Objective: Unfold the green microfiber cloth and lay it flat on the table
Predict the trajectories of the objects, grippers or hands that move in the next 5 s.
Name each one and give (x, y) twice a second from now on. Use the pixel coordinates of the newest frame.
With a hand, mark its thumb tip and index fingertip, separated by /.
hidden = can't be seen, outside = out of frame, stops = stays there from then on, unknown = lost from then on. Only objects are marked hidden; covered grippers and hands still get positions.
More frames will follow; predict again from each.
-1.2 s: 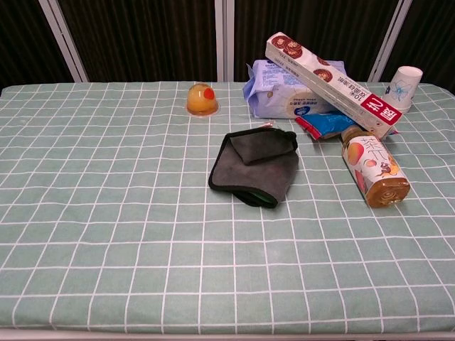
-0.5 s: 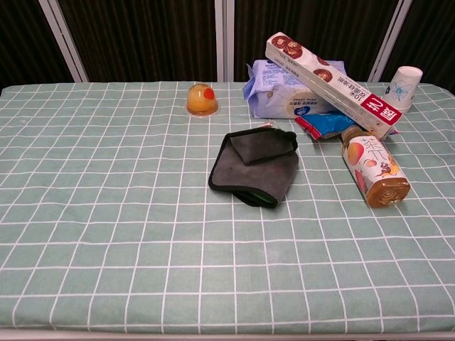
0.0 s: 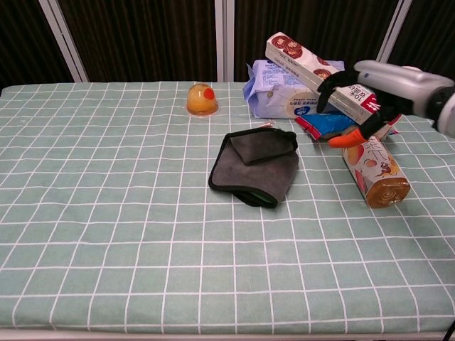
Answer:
green and gray microfiber cloth: (254, 166) (242, 156) (228, 143) (199, 110) (188, 102) (180, 108) (176, 111) (178, 110) (177, 110) (179, 96) (182, 83)
left robot hand: outside outside outside (44, 129)/(52, 90) (95, 132)/(96, 107) (124, 144)/(125, 124) (144, 152)/(143, 132) (157, 153)/(153, 137) (151, 138)/(147, 130) (122, 94)/(118, 86) (92, 65)/(87, 53)
right robot hand: (329, 143)/(318, 112) (275, 122)/(267, 95) (228, 93)/(224, 68) (189, 44)/(185, 20) (173, 36)/(168, 14) (158, 45)/(153, 24) (148, 46)/(143, 26) (154, 45)/(150, 24) (178, 40)/(180, 20) (202, 19)/(206, 9) (214, 17)/(215, 7)

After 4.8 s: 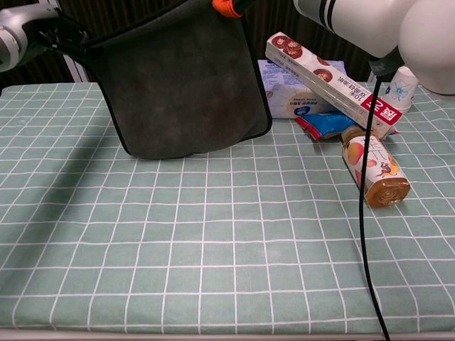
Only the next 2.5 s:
green and gray microfiber cloth: (183, 82) (181, 84) (178, 145) (180, 165) (185, 178) (185, 178)
left robot hand: (98, 60)/(95, 48) (83, 74)/(77, 60) (78, 162)/(74, 151) (86, 202)/(107, 168) (77, 197)/(107, 146) outside
right robot hand: (214, 2)/(215, 0) (213, 38)/(215, 16) (225, 138)/(212, 117) (238, 180)/(224, 149) (287, 189)/(266, 120) (411, 132)/(408, 62)

